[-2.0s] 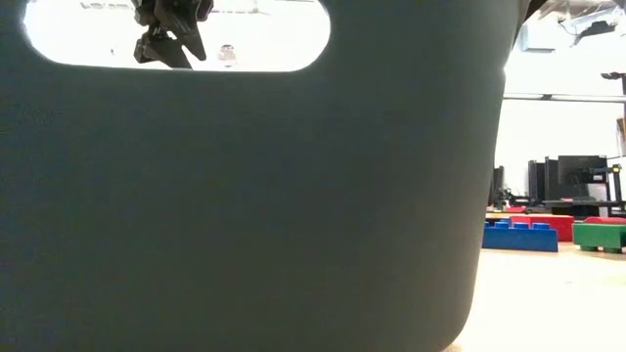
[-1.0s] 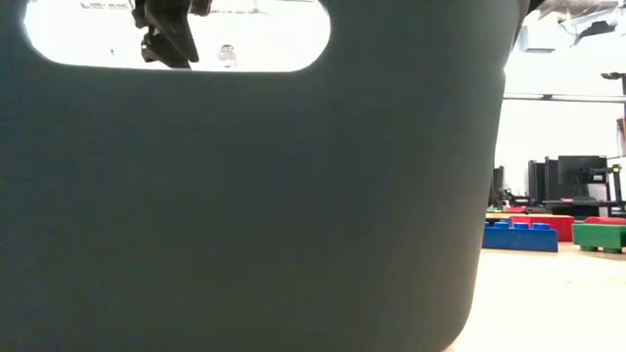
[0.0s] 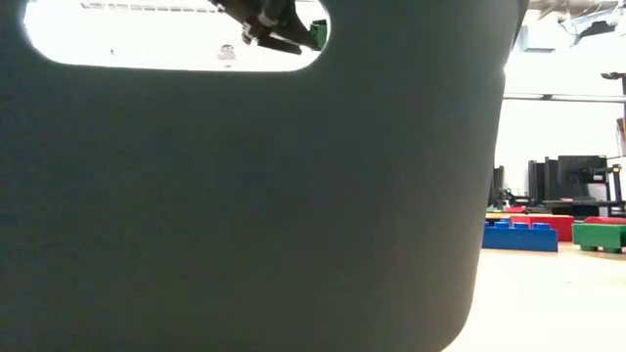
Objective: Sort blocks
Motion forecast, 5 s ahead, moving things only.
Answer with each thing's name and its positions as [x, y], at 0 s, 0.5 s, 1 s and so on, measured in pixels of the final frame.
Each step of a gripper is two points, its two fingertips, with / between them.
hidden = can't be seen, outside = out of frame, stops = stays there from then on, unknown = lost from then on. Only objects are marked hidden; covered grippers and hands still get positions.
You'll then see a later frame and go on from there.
green block: [324, 35] [322, 30] [315, 25] [303, 13] hidden [284, 2] hidden hidden hidden hidden hidden
left gripper: [300, 53]/[320, 48] [324, 40]/[324, 28] [319, 35]/[321, 23] [306, 28]/[313, 21] outside [293, 24]/[306, 18] [296, 34]/[321, 25] [293, 46]/[321, 26] [291, 65]/[309, 49] [280, 87]/[293, 79] [270, 98]/[282, 91]
right gripper: outside outside outside outside outside outside outside outside [501, 149]/[481, 137] [505, 171]/[488, 174] [502, 216]/[487, 218]

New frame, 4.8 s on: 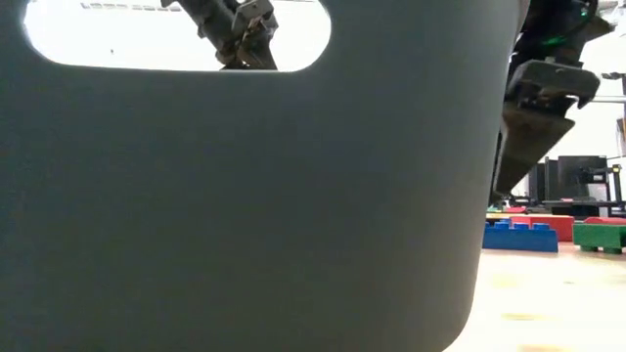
left gripper: [272, 97]/[285, 90] [266, 99]/[279, 92] [264, 54]/[274, 39] [271, 18]/[278, 0] [302, 5]/[307, 0] [317, 2]/[323, 0] [317, 3]/[329, 0] [312, 0]/[320, 0] [176, 0]/[181, 0] outside outside
right gripper: [498, 196]/[486, 206] [508, 247]/[489, 235] outside outside outside outside outside outside outside outside outside

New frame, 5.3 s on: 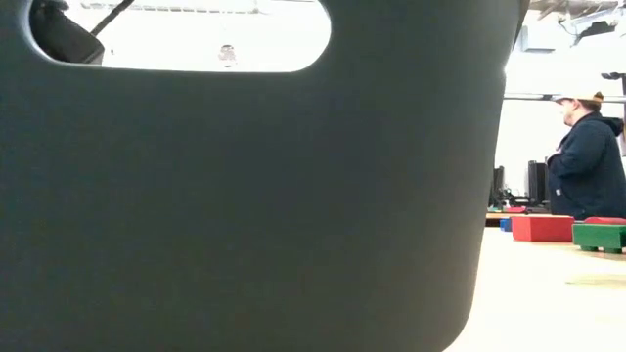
grey plastic bin: [248, 176] [248, 176] [248, 176] [248, 176] [248, 176] [252, 176] [262, 174] stops
left gripper: outside outside [130, 47]/[155, 2] [156, 38]/[175, 1] [151, 30]/[169, 0] [167, 33]/[183, 5] [207, 44]/[219, 16] [210, 35]/[213, 4] [207, 41]/[201, 10] [222, 54]/[224, 14] [202, 55]/[207, 21]

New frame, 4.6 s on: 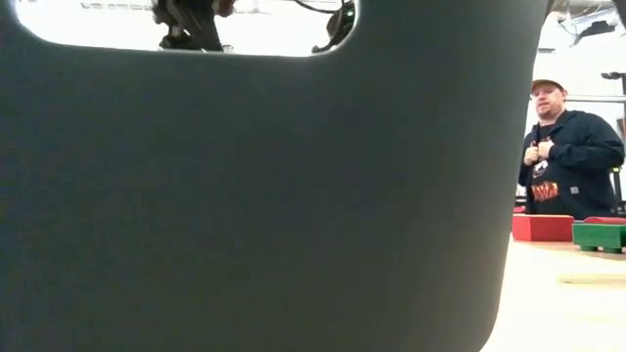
left gripper: [225, 57]/[228, 15] [196, 55]/[202, 22] [173, 54]/[181, 28] [172, 54]/[180, 28] [167, 53]/[176, 29] [174, 55]/[182, 30] [185, 58]/[196, 41] stops

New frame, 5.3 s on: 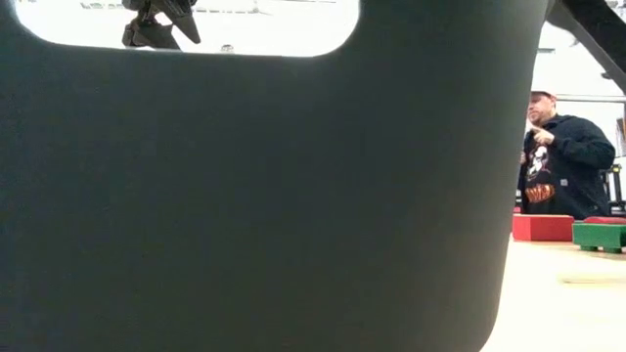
left gripper: [186, 58]/[200, 43] [186, 57]/[201, 42] [187, 56]/[202, 41] [188, 56]/[203, 40] [187, 55]/[202, 37] [187, 54]/[201, 35] [185, 53]/[199, 33] [184, 53]/[198, 30] [183, 53]/[197, 28] stops

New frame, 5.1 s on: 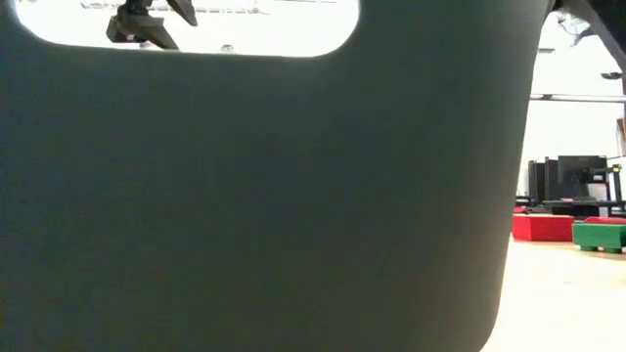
long blue block: hidden hidden [343, 52] [343, 43] [343, 36] [327, 27] [242, 12] [138, 3] hidden hidden hidden
left gripper: [181, 53]/[196, 25] [231, 59]/[235, 51] [283, 48]/[286, 44] [320, 42]/[324, 34] [337, 44]/[342, 34] [331, 42]/[336, 25] [248, 29]/[255, 9] [137, 15]/[147, 0] outside outside outside

